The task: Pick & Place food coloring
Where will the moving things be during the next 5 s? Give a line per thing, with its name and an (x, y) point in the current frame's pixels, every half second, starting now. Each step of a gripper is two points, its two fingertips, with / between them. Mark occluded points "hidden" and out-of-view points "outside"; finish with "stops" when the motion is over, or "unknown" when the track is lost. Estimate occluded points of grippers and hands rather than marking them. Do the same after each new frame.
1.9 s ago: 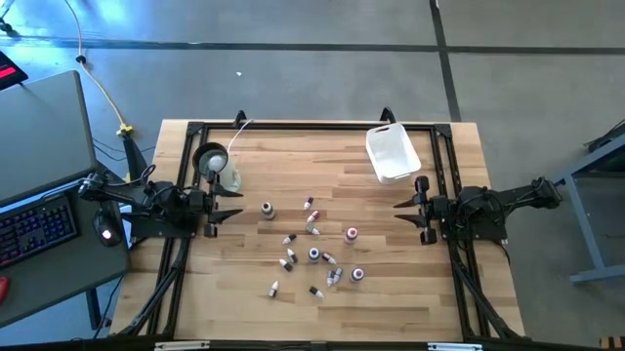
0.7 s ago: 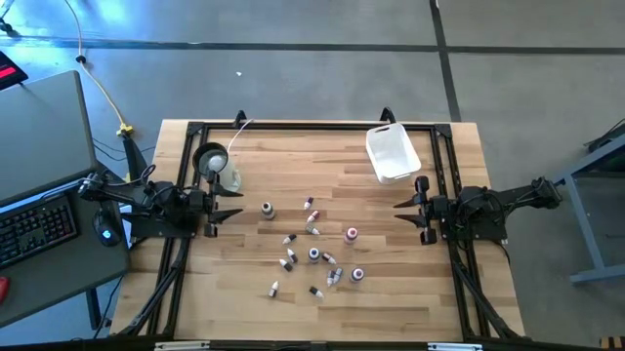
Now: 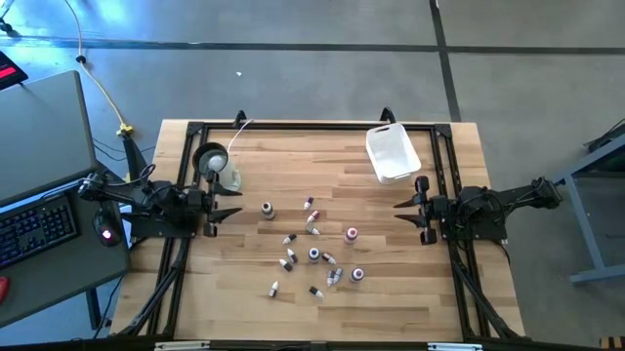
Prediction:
pink food coloring bottle: (351, 236) (351, 236) (351, 236) (351, 236) (351, 236) (349, 237) (348, 236) (352, 206) (355, 175) hidden hidden
robot's left gripper: (242, 194)/(242, 207) (240, 196)/(239, 210) (240, 206)/(236, 220) (232, 187)/(230, 201) stops
robot's right gripper: (395, 214)/(394, 208) (399, 208)/(399, 201) (413, 179)/(415, 172) (385, 201)/(385, 195) (350, 229)/(350, 222) (347, 236)/(346, 230) (346, 235)/(345, 230) (343, 226)/(343, 224) (390, 130)/(392, 129) stops

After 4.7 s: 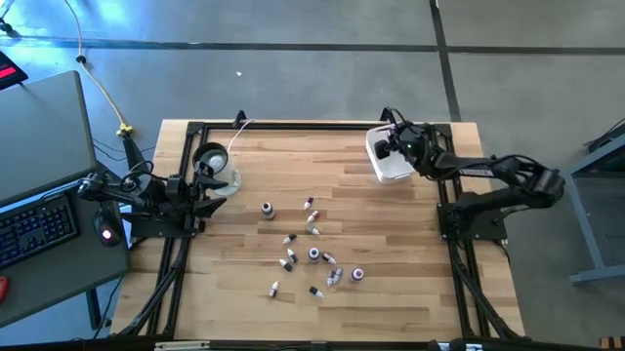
blue food coloring bottle: (313, 255) (313, 255) (313, 255) (313, 255) (313, 255) (313, 255) (312, 254) (312, 254) (312, 254) (342, 215) (378, 168)
robot's right gripper: (390, 128)/(392, 128) (389, 125)/(393, 124) (390, 112)/(395, 110) (355, 182)/(355, 175) (322, 235)/(321, 227) (307, 251)/(305, 246) (307, 253)/(304, 248) (311, 256)/(307, 248) (310, 251)/(309, 248) (320, 207)/(320, 205) (375, 154)/(376, 152)

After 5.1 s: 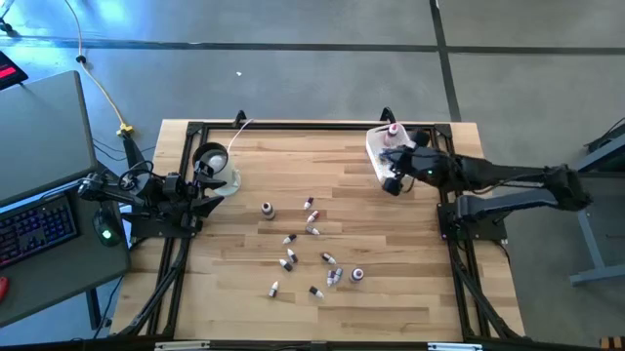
blue food coloring bottle: (386, 158) (391, 151) (397, 144) stops
robot's right gripper: (382, 152)/(383, 151) (403, 139)/(404, 138) (402, 138)/(403, 138) (398, 138)/(401, 136) (400, 129)/(405, 127) (387, 127)/(391, 123) (350, 203)/(350, 197) (348, 252)/(346, 246) (352, 285)/(348, 279) (352, 287)/(348, 281) (349, 279)/(348, 276)

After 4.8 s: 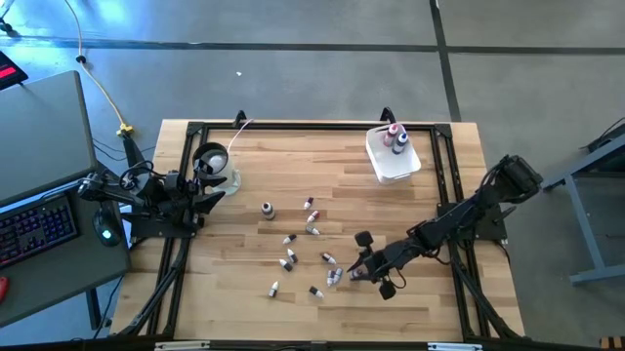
purple food coloring bottle: (356, 274) (358, 248) (366, 214) (396, 159) (401, 156) stops
robot's left gripper: (228, 179)/(226, 192) (227, 179)/(226, 192) (227, 178)/(225, 191) (227, 174)/(226, 186) (227, 174)/(226, 186) (227, 173)/(226, 185) (227, 173)/(226, 186) (227, 173)/(226, 185) (231, 175)/(231, 188) (254, 180)/(256, 193) (270, 195)/(274, 205)
robot's right gripper: (350, 280)/(348, 274) (345, 274)/(344, 273) (364, 203)/(364, 202) (393, 147)/(394, 146) (404, 144)/(405, 144) (408, 144)/(409, 144) (407, 141)/(409, 140) (392, 122)/(395, 120) (335, 168)/(336, 165) (340, 178)/(341, 175) (346, 189)/(346, 186)

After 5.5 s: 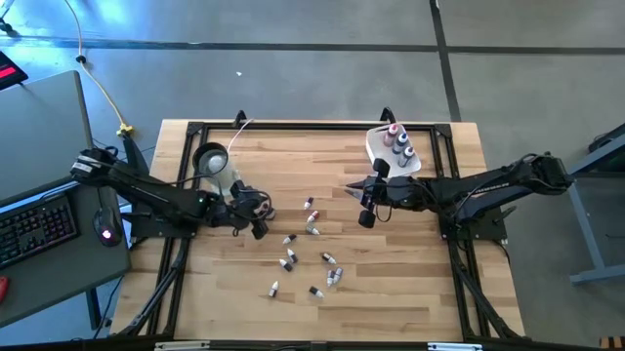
black food coloring bottle: (269, 211) (270, 211) (297, 188) (355, 171) (396, 158) (385, 145) (374, 139) stops
robot's left gripper: (269, 199)/(275, 209) (274, 202)/(274, 203) (301, 181)/(301, 182) (366, 160)/(366, 161) (401, 151)/(402, 152) (391, 155)/(392, 157) (376, 125)/(377, 127) (376, 131)/(377, 133) (377, 129)/(379, 133) (369, 115)/(372, 121) (302, 120)/(304, 127)
robot's right gripper: (345, 189)/(346, 186) (345, 189)/(346, 186) (374, 212)/(374, 210) (398, 237)/(399, 235) (410, 244)/(411, 242) (411, 249)/(412, 247) (412, 251)/(413, 249) (412, 251)/(413, 249) (412, 251)/(413, 249) (410, 248)/(411, 246) (393, 226)/(394, 224)

